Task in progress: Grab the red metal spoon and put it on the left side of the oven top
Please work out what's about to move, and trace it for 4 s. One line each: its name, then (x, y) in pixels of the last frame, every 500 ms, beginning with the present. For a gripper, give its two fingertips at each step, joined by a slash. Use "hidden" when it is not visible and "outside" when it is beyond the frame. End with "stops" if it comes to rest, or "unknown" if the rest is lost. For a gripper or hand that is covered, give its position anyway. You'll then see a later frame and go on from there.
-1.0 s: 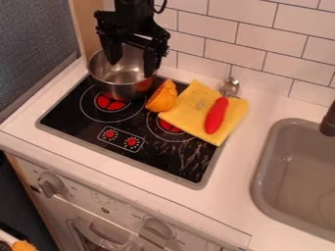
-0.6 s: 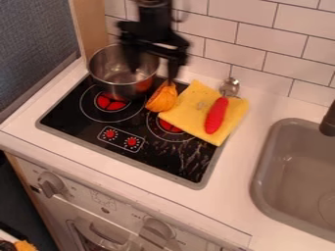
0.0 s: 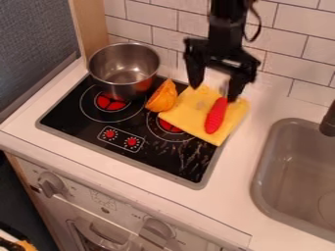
red-handled metal spoon: (220, 107) (220, 107) (221, 104) (222, 101) (199, 92) (140, 73) (62, 75) (34, 84) (44, 95)
black robot gripper: (195, 87)/(232, 102) (198, 105)/(231, 118) (202, 105)/(230, 116) (206, 106)/(228, 115) (185, 98)/(204, 105) (127, 78)/(145, 85) (47, 81)/(66, 86) (19, 90)/(38, 96) (27, 101)/(46, 108)

